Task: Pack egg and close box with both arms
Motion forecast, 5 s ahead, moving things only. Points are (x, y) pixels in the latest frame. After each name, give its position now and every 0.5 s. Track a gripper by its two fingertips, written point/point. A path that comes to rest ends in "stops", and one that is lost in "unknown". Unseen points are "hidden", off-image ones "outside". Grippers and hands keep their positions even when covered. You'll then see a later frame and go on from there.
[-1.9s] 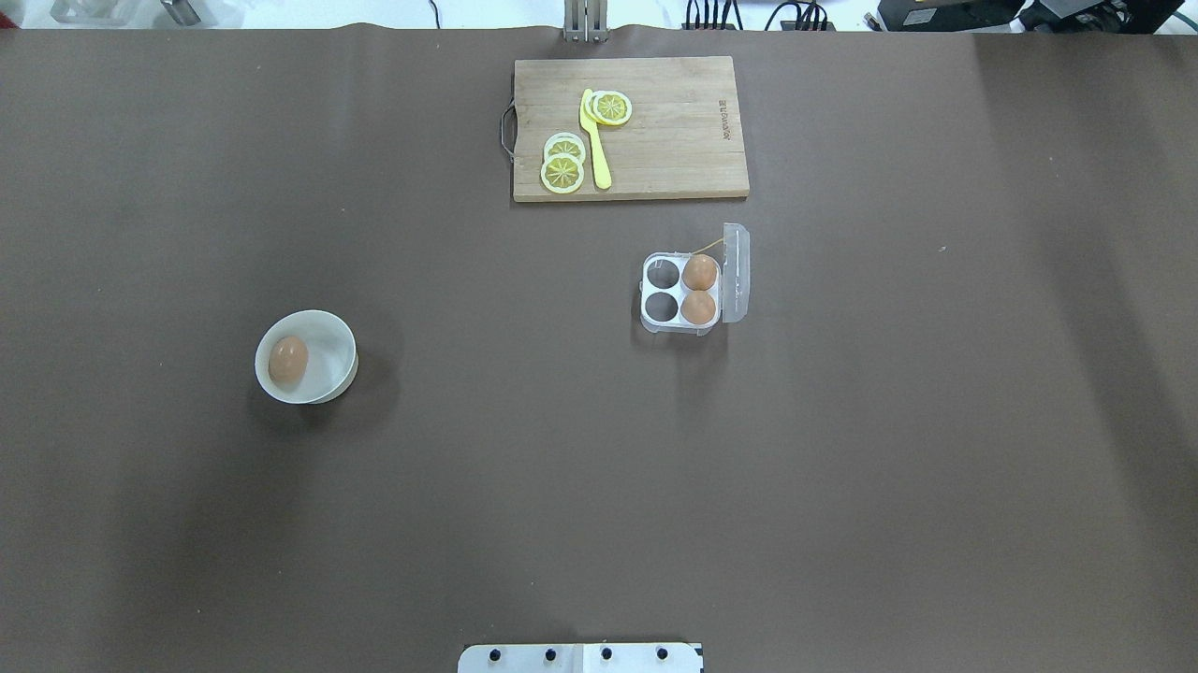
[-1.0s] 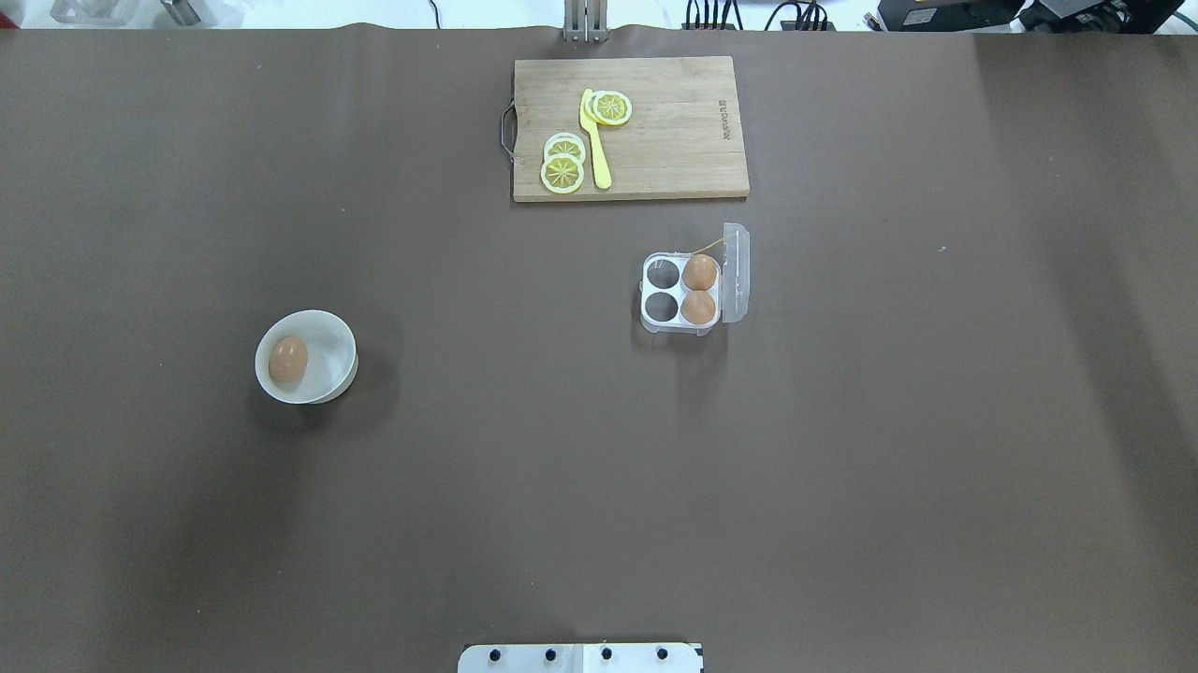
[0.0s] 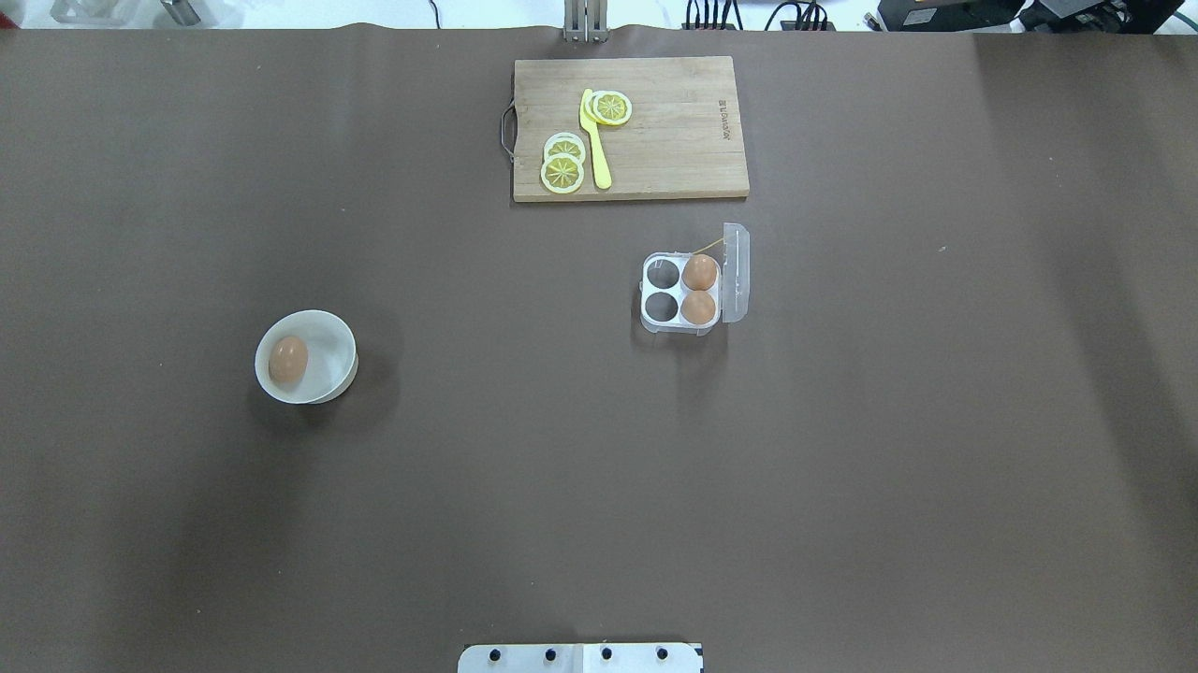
robot's left gripper: outside outside outside outside outside outside/(23, 250) (165, 297)/(239, 297) (248, 338)/(308, 340) (263, 347)/(310, 348) (268, 357)/(315, 358) (269, 357)/(315, 359)

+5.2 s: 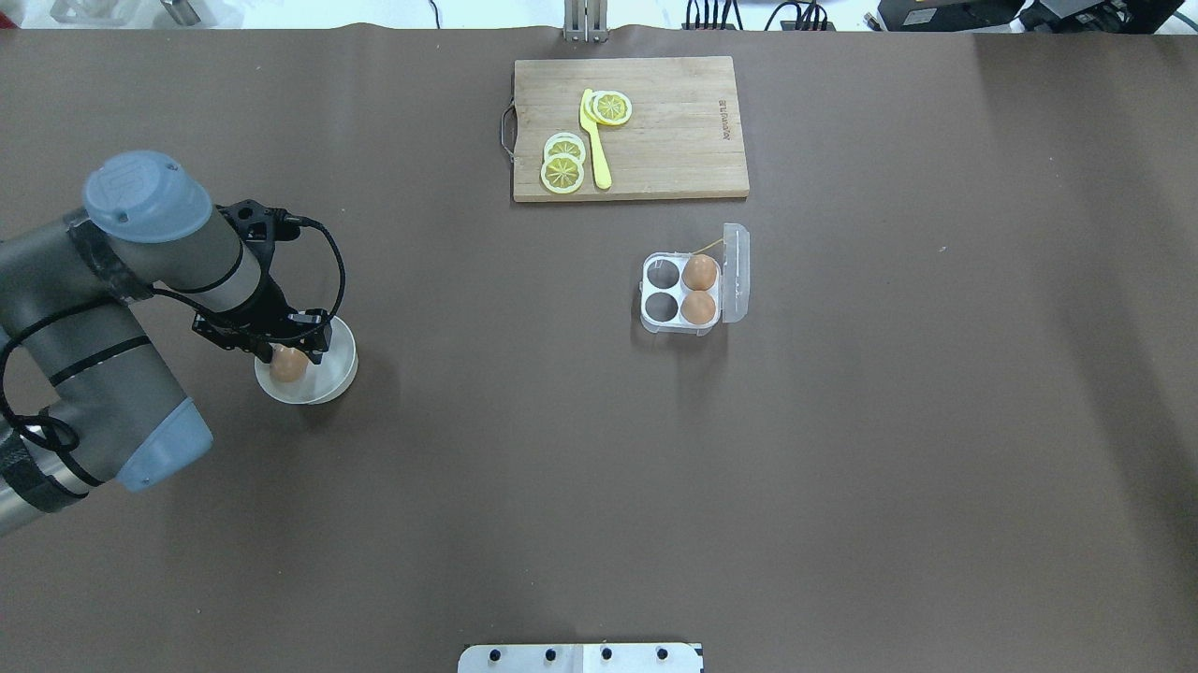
brown egg: (288, 361) (288, 361) (291, 362) (296, 361) (354, 327) (416, 291) (505, 251) (557, 249) (604, 250) (636, 230) (665, 219)
robot's left gripper: (271, 356)/(318, 357) (271, 356)/(317, 357) (275, 356)/(315, 357) (282, 356)/(316, 357) (309, 339)/(343, 340) (401, 284)/(435, 286) (499, 240)/(533, 242) (558, 243)/(591, 246) (592, 243)/(623, 248) (629, 217)/(659, 225) (648, 215)/(677, 230)

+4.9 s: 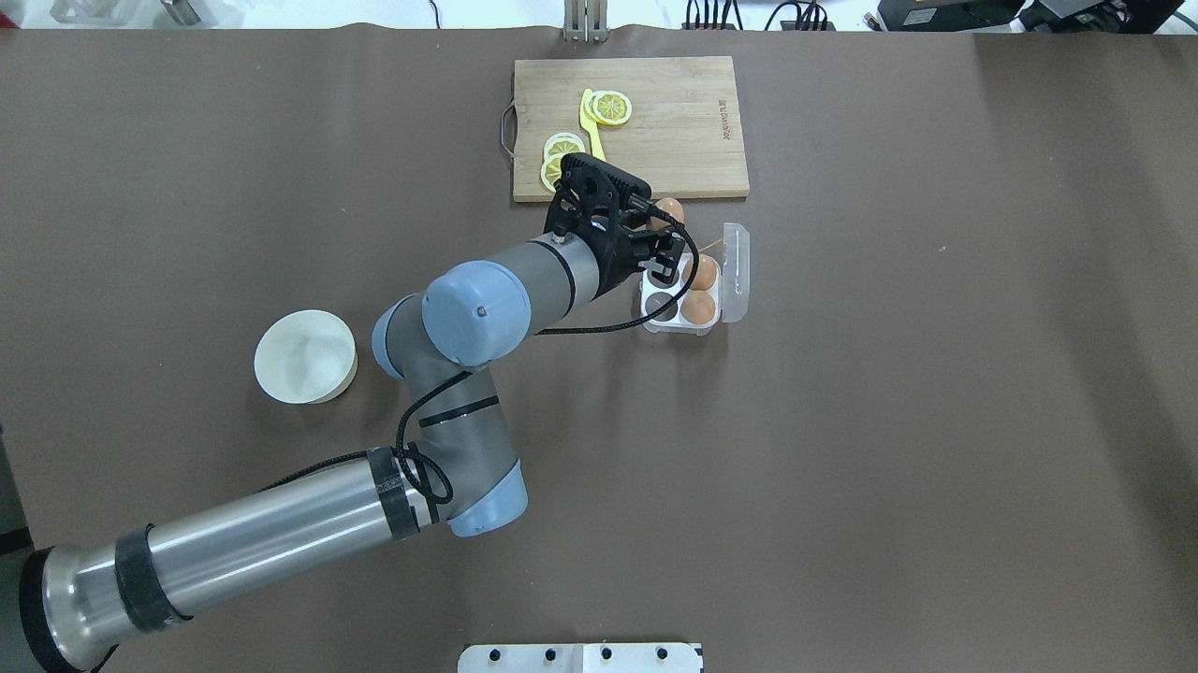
brown egg: (666, 217) (658, 229) (661, 260) (665, 278) (666, 285) hidden hidden hidden (661, 305) stops
robot's left gripper: (648, 216)/(677, 230) (639, 224)/(669, 242) (645, 255)/(673, 274) (649, 273)/(676, 291) (651, 277)/(678, 296) (634, 269)/(691, 307) (624, 233)/(672, 258) (491, 199)/(501, 203) (262, 144)/(315, 152) (49, 146)/(115, 145) outside
robot's right gripper: outside outside outside outside outside outside outside (1088, 209)/(1155, 208) (916, 202)/(987, 203) (816, 248)/(883, 246) (787, 262)/(805, 262)

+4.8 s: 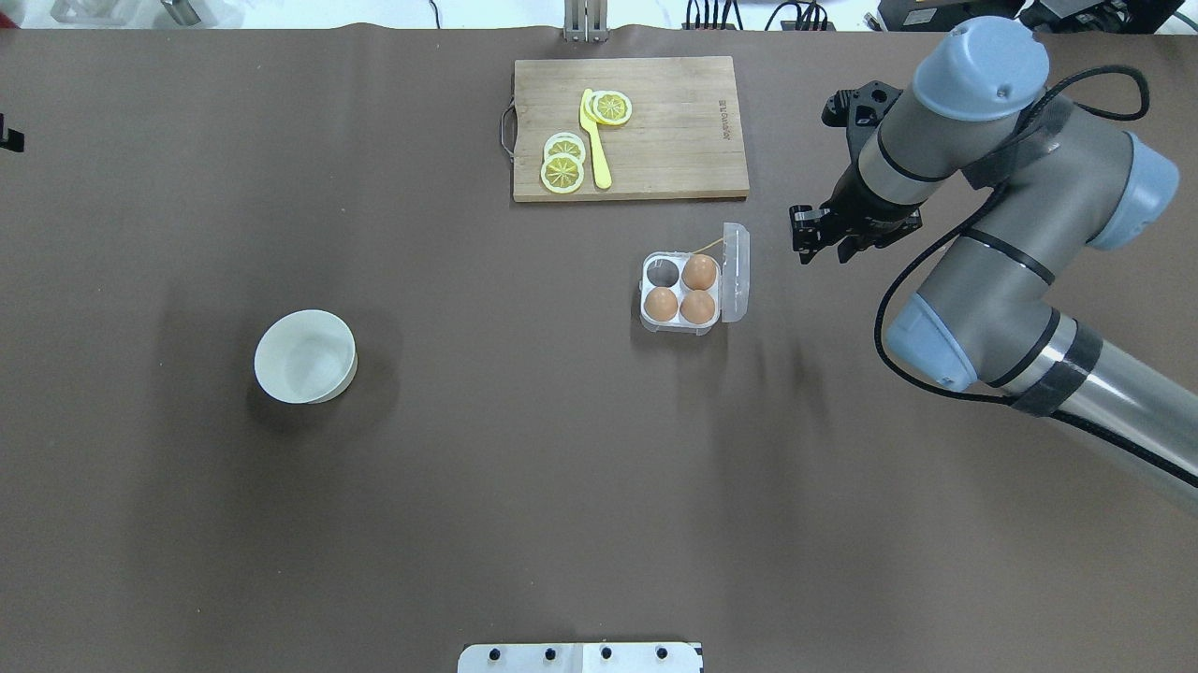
robot's left gripper: outside/(19, 144) outside outside outside outside outside outside outside outside outside outside
robot's right gripper: (799, 262)/(840, 261) (772, 256)/(772, 256) (716, 253)/(716, 253) (754, 221)/(754, 221) (955, 181)/(955, 181) (1162, 229)/(1163, 229) outside outside outside outside outside

